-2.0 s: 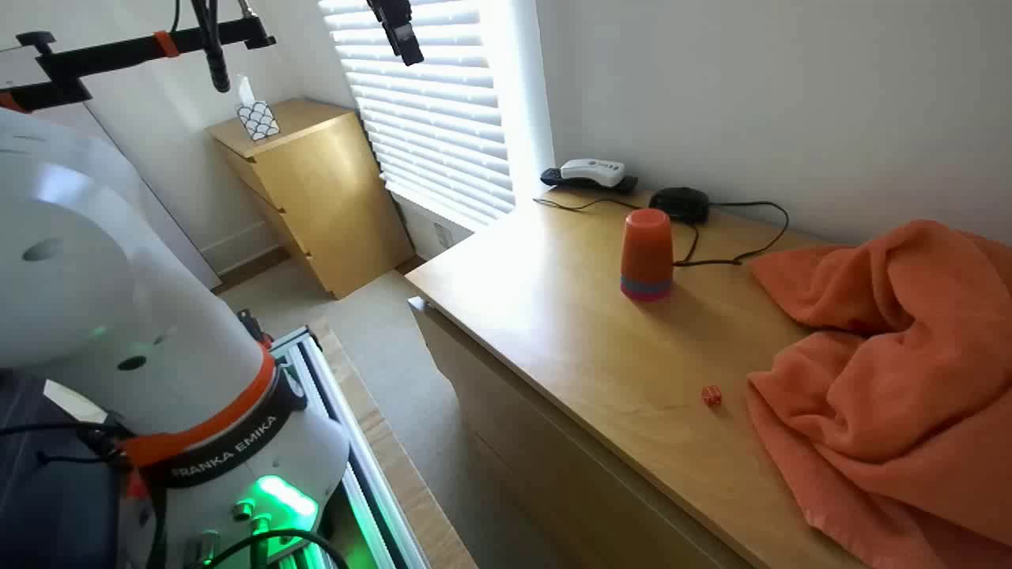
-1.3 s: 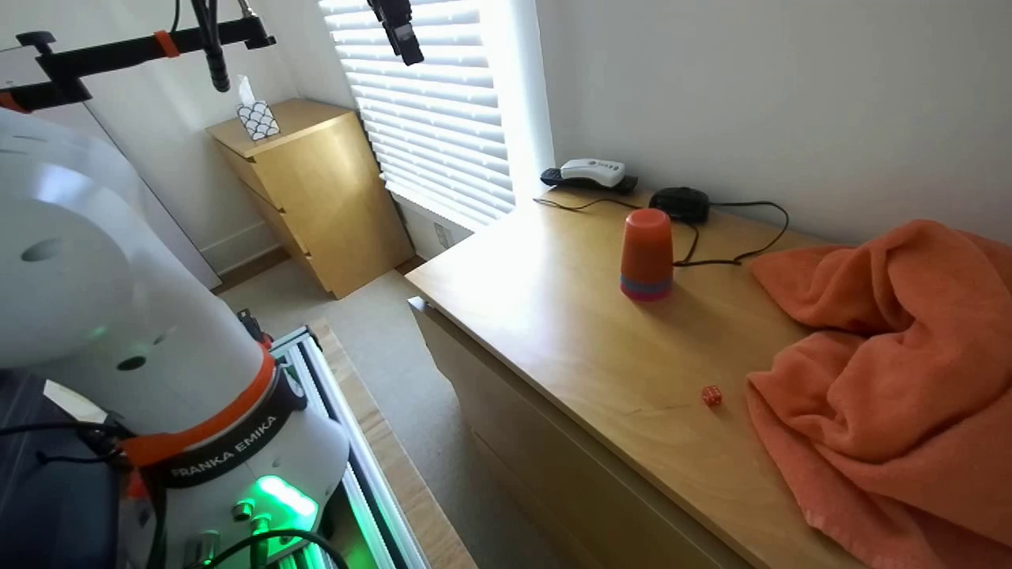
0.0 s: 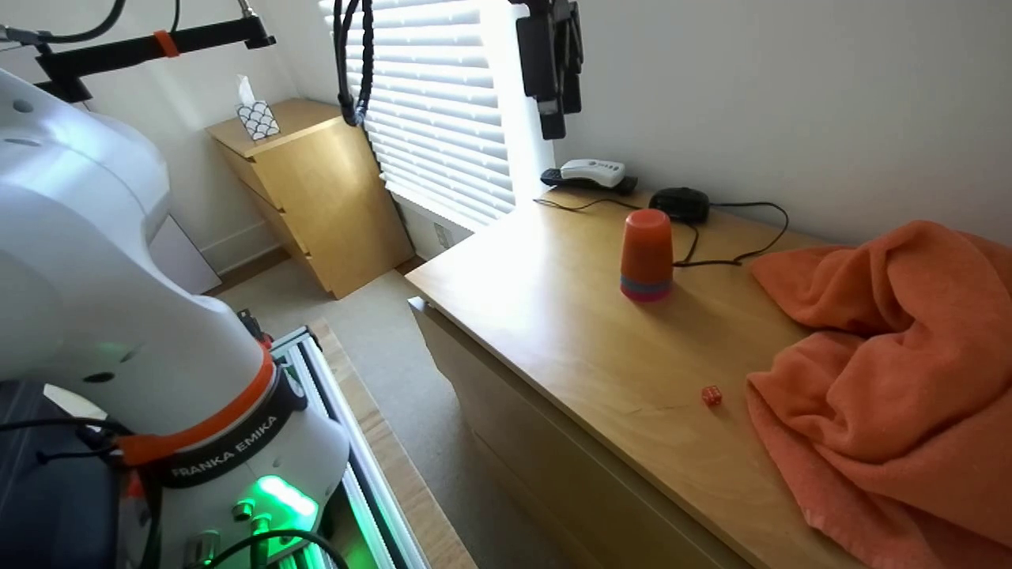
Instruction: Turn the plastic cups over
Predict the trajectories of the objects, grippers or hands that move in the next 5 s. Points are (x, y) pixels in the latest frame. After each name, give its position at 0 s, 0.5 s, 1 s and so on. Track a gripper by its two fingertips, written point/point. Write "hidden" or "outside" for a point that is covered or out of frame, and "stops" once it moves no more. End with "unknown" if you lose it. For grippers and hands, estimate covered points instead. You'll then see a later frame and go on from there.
stack of plastic cups: (647, 256) (647, 256) (647, 256) (647, 256) (647, 256) (644, 257) (640, 257) (639, 258) (637, 254) (637, 244) (644, 234)
gripper: (558, 138)/(573, 115) (584, 174)/(601, 148) (629, 207)/(648, 173) (638, 234)/(660, 202) (642, 243)/(668, 213) (642, 256)/(670, 230) (640, 267)/(665, 246) (634, 264)/(660, 245) (622, 261)/(648, 244) (619, 240)/(645, 231) (627, 227)/(656, 220)

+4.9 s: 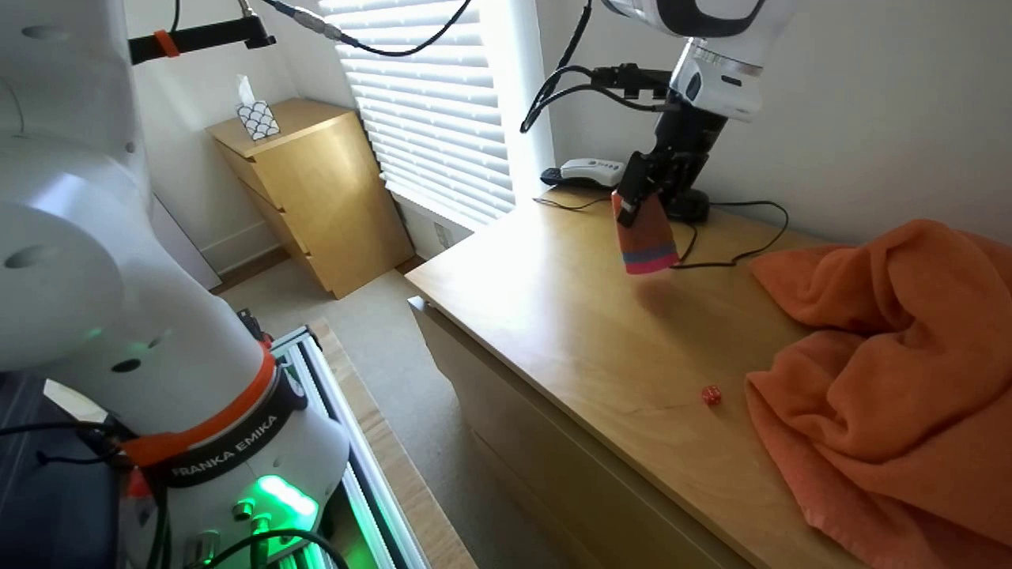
stack of plastic cups: (644, 232) (646, 243) (647, 253) (649, 263) (648, 272) stops
gripper: (625, 227)/(653, 220) (625, 245)/(658, 239) (621, 247)/(660, 243) (620, 253)/(659, 250) (617, 259)/(662, 256) (619, 257)/(669, 253) (640, 219)/(696, 212) (635, 220)/(693, 215) (628, 230)/(696, 240) (611, 233)/(672, 261) (603, 249)/(659, 285)

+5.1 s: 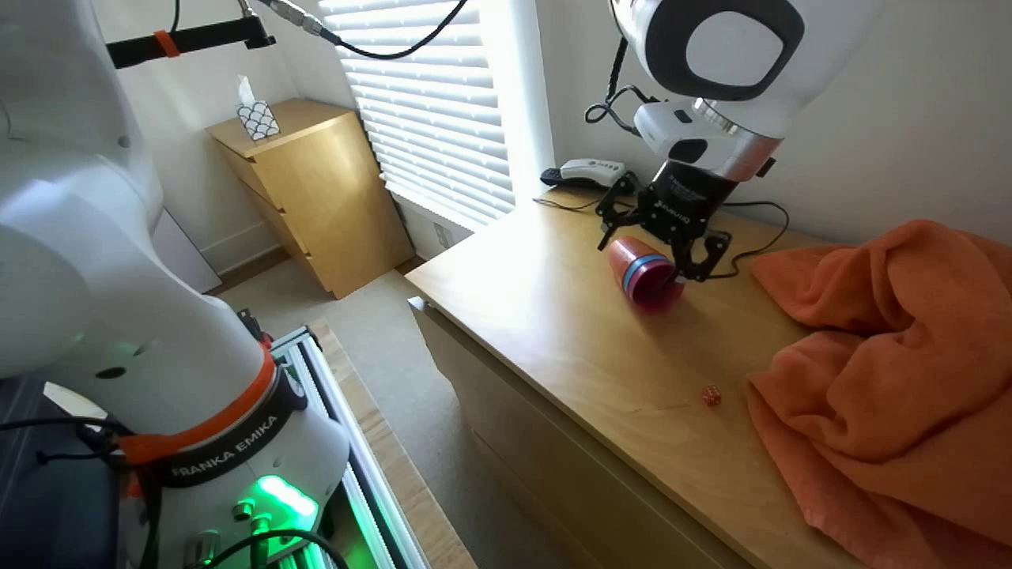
stack of plastic cups: (647, 275) (647, 275) (645, 270) (652, 259) (650, 253) (647, 259) (647, 260) (648, 261) (636, 261) (617, 261) (617, 261)
gripper: (603, 252)/(658, 289) (605, 246)/(654, 284) (620, 269)/(642, 287) (623, 257)/(637, 265) (620, 252)/(630, 255) (619, 247)/(625, 249) (612, 249)/(627, 251) (592, 238)/(644, 246) (558, 228)/(620, 246) (556, 224)/(619, 242) (569, 210)/(633, 224)

